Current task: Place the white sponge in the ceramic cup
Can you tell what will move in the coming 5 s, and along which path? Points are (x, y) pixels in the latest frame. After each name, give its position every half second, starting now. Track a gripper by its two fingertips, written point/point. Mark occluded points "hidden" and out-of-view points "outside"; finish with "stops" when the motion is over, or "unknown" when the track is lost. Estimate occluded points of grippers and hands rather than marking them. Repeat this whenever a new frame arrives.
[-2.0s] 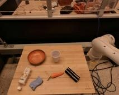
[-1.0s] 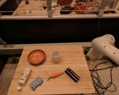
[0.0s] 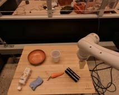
robot's right gripper: (81, 68)/(77, 54) (75, 69)/(70, 56) (68, 71)/(62, 58) (65, 72)/(58, 60) (62, 74)/(54, 62) (58, 75)/(51, 64) (56, 76)/(48, 66) (54, 78)/(46, 68) (52, 79)/(43, 70) (50, 80)/(41, 72) (48, 82)/(39, 73)

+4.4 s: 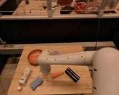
light blue sponge: (36, 83) (36, 83) (36, 83) (36, 83) (36, 83) (36, 84) (36, 83) (37, 80) (38, 77) (39, 75) (40, 73)
robot's right gripper: (50, 80)/(41, 72) (49, 82)/(39, 73) (48, 82)/(38, 74) (47, 84)/(37, 76) (46, 84)/(36, 76) (44, 83)/(37, 78) (41, 81)/(39, 80) (41, 77)/(41, 77) (43, 73)/(42, 72) (43, 71)/(41, 70) (44, 69)/(43, 68)

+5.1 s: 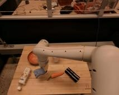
light blue sponge: (40, 73) (42, 70) (43, 67) (46, 64) (50, 60) (49, 59) (47, 57) (48, 55) (49, 54) (50, 52) (52, 51)
robot's right gripper: (45, 69)/(43, 68) (46, 67)/(45, 66) (47, 64)/(47, 63) (51, 61)/(50, 60) (55, 58)/(54, 57) (53, 56)/(52, 56) (52, 54)/(52, 54) (53, 53)/(52, 52) (54, 51)/(53, 51) (55, 50)/(55, 49) (57, 49)/(56, 48)

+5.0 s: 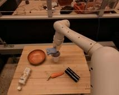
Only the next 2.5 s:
light blue sponge: (52, 51) (53, 50) (54, 48) (54, 48) stops
robot's right gripper: (57, 49)/(56, 48) (58, 48)/(57, 47) (58, 47)/(58, 46) (59, 47)/(58, 46) stops

